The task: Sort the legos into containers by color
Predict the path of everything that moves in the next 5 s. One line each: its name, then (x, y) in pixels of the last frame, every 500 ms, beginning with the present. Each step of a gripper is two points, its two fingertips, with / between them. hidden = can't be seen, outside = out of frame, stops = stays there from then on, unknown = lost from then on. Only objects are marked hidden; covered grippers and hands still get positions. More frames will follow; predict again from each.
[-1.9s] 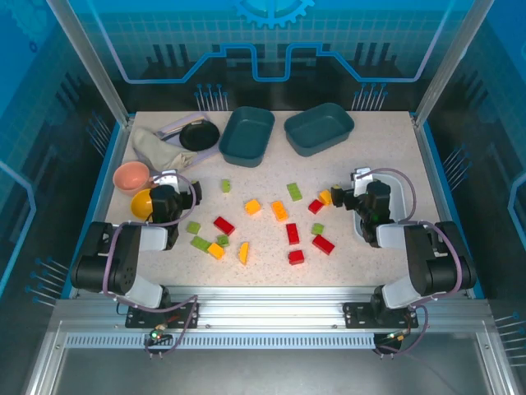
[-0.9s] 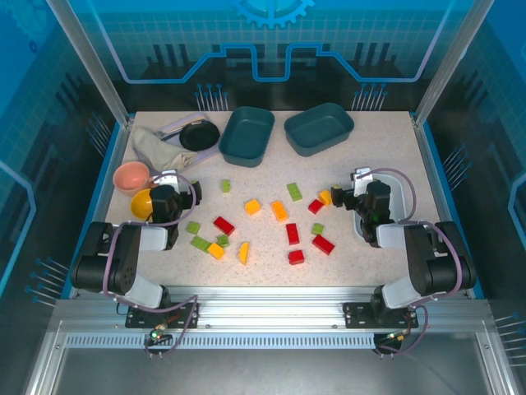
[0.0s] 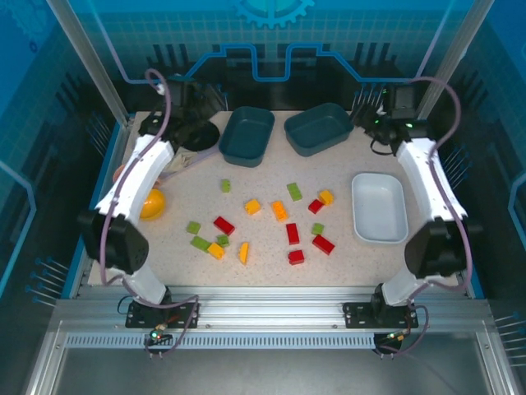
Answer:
dark teal container: (247, 137) (247, 137) (246, 136) (246, 136) (245, 141) (241, 158) (240, 163) (240, 163) (241, 163) (249, 161) (256, 160)
dark teal container: (319, 129) (318, 130) (312, 136) (306, 142) (302, 147) (299, 150) (298, 151) (298, 151) (299, 151) (303, 150) (306, 150)
small green lego brick: (226, 186) (226, 186) (226, 186) (226, 186) (226, 186) (224, 188) (224, 188) (224, 188) (223, 189) (220, 191) (216, 193)
robot's left gripper: (192, 117)/(215, 98) (229, 146)/(245, 135) (238, 149)/(252, 140) (246, 153)/(258, 145) (257, 160)/(265, 155) (262, 174)/(269, 170) (250, 160)/(262, 154) (229, 155)/(243, 148) (204, 165)/(219, 157) (219, 163)/(222, 162) (233, 158)/(235, 158)
robot's right gripper: (356, 117)/(373, 128) (324, 134)/(336, 144) (321, 143)/(329, 150) (329, 152)/(331, 153) (320, 157)/(322, 157) (319, 158)/(322, 158) (314, 156)/(322, 157) (315, 149)/(324, 150) (307, 155)/(319, 159) (306, 162)/(317, 167) (313, 167)/(324, 171)

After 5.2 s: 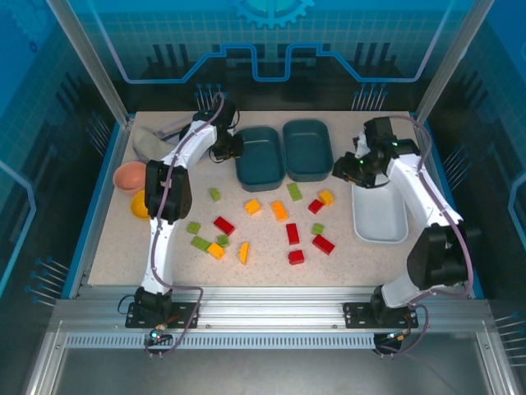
white container: (380, 208) (380, 208) (383, 204) (374, 170) (367, 161) stops
long red lego brick: (323, 244) (323, 244) (323, 244) (323, 244) (323, 244) (323, 244) (324, 244) (325, 244) (341, 215) (364, 173) (364, 170)
robot's left gripper: (235, 157)/(237, 157) (230, 149)/(244, 145) (238, 152)/(254, 146) (240, 175)/(255, 167) (243, 181)/(258, 174) (257, 208)/(274, 204) (251, 215)/(269, 211) (249, 218)/(267, 214) (257, 211)/(275, 205) (258, 183)/(275, 174) (210, 191)/(227, 179)
robot's right gripper: (335, 175)/(345, 179) (346, 198)/(355, 202) (356, 198)/(356, 198) (348, 161)/(349, 161) (335, 154)/(345, 158) (312, 216)/(334, 214) (314, 247)/(335, 239) (319, 247)/(330, 242) (328, 219)/(337, 218) (364, 167)/(371, 169) (346, 154)/(363, 159)

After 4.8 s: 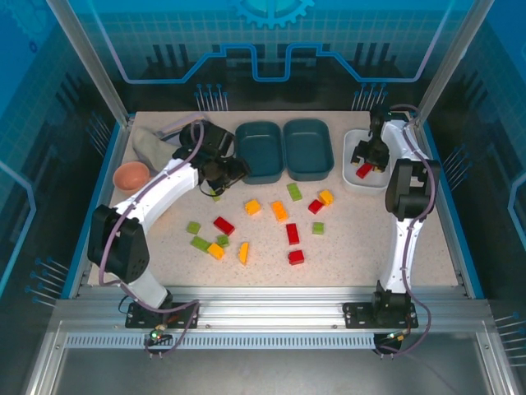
small green lego brick: (215, 194) (215, 194) (220, 182) (232, 165) (253, 160) (263, 159) stops
small yellow lego brick: (325, 197) (325, 197) (325, 197) (325, 197) (325, 197) (325, 197) (325, 197) (323, 192) (313, 162) (306, 156) (305, 159)
robot's left gripper: (229, 186)/(246, 175) (204, 198)/(220, 187) (211, 198)/(216, 194) (232, 156)/(238, 154) (252, 160)/(258, 157) (252, 154)/(268, 147) (254, 160)/(271, 153) (250, 178)/(266, 171) (243, 178)/(259, 169) (205, 201)/(221, 189) (183, 230)/(197, 213)
robot's right gripper: (356, 165)/(372, 170) (298, 166)/(315, 168) (293, 182)/(308, 184) (298, 178)/(312, 181) (318, 184)/(335, 191) (317, 194)/(337, 201) (319, 191)/(336, 203) (324, 195)/(331, 201) (312, 152)/(321, 155) (296, 157)/(313, 160) (268, 162)/(285, 159)

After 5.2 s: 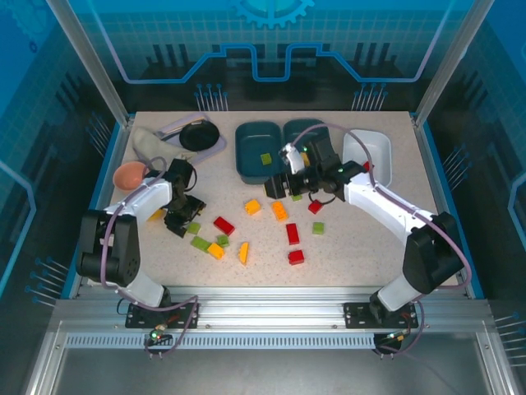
small green lego brick: (193, 227) (194, 225) (212, 201) (251, 156) (255, 163) (255, 165) (255, 165) (255, 165) (255, 165) hidden (255, 165)
small red lego brick: (316, 207) (316, 207) (316, 207) (316, 207) (316, 207) (316, 207) (316, 207) (320, 201) (348, 169) (356, 157) (354, 162)
robot's left gripper: (185, 232)/(198, 215) (190, 232)/(196, 224) (206, 191)/(213, 184) (248, 156)/(255, 152) (248, 164)/(262, 157) (252, 152)/(271, 144) (236, 199)/(255, 190) (239, 199)/(257, 190) (258, 184)/(275, 174) (258, 184)/(275, 175) (243, 200)/(261, 191)
robot's right gripper: (265, 189)/(279, 185) (262, 199)/(276, 194) (276, 194)/(291, 190) (305, 183)/(323, 186) (315, 201)/(334, 205) (315, 206)/(335, 212) (308, 199)/(325, 207) (314, 206)/(319, 208) (354, 161)/(360, 164) (353, 155)/(361, 159) (351, 139)/(366, 147)

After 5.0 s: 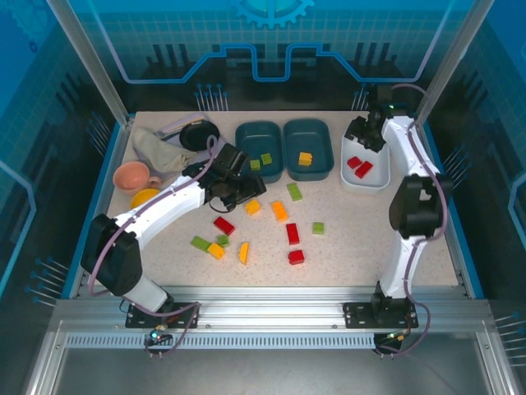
long green lego brick: (201, 244) (201, 244) (201, 244) (201, 244) (201, 245) (204, 233) (225, 175) (254, 147) (259, 149) stops
robot's left gripper: (242, 201)/(261, 192) (221, 217)/(240, 208) (199, 235)/(214, 220) (193, 252)/(204, 235) (196, 253)/(203, 241) (197, 247)/(201, 240) (223, 172)/(229, 166) (251, 145)/(257, 141) (252, 150)/(263, 144) (245, 140)/(260, 130) (218, 207)/(234, 194)
robot's right gripper: (351, 138)/(366, 146) (300, 181)/(316, 180) (269, 208)/(283, 201) (248, 228)/(260, 216) (248, 229)/(260, 217) (248, 226)/(259, 216) (285, 168)/(301, 170) (293, 154)/(308, 162) (297, 158)/(313, 165) (291, 189)/(309, 188) (270, 214)/(286, 206)

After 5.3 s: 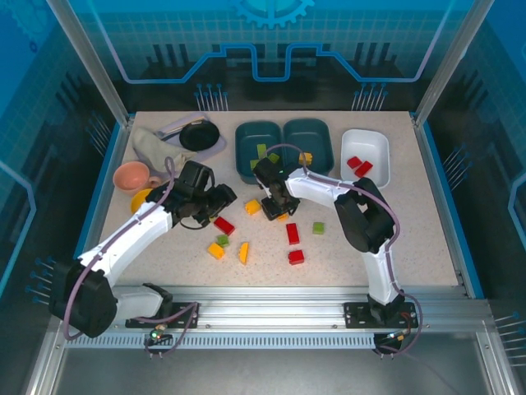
long yellow lego brick: (279, 211) (297, 178) (307, 151) (305, 142) stops
small green lego brick: (223, 240) (223, 240) (223, 240) (223, 240) (223, 240) (223, 240) (223, 240) (225, 239) (240, 192) (245, 165) (248, 150)
robot's left gripper: (217, 214)/(232, 200) (225, 210)/(240, 197) (248, 179)/(263, 166) (248, 177)/(263, 165) (219, 213)/(238, 205) (214, 232)/(233, 227) (216, 239)/(233, 237) (221, 244)/(230, 243) (240, 190)/(249, 188) (245, 153)/(253, 150) (244, 151)/(259, 145)
robot's right gripper: (273, 215)/(284, 209) (282, 204)/(290, 200) (304, 141)/(312, 142) (296, 140)/(310, 142) (272, 142)/(288, 141) (267, 209)/(281, 205) (268, 209)/(281, 204) (268, 209)/(281, 205) (288, 185)/(302, 185) (298, 168)/(313, 173) (302, 176)/(317, 181)

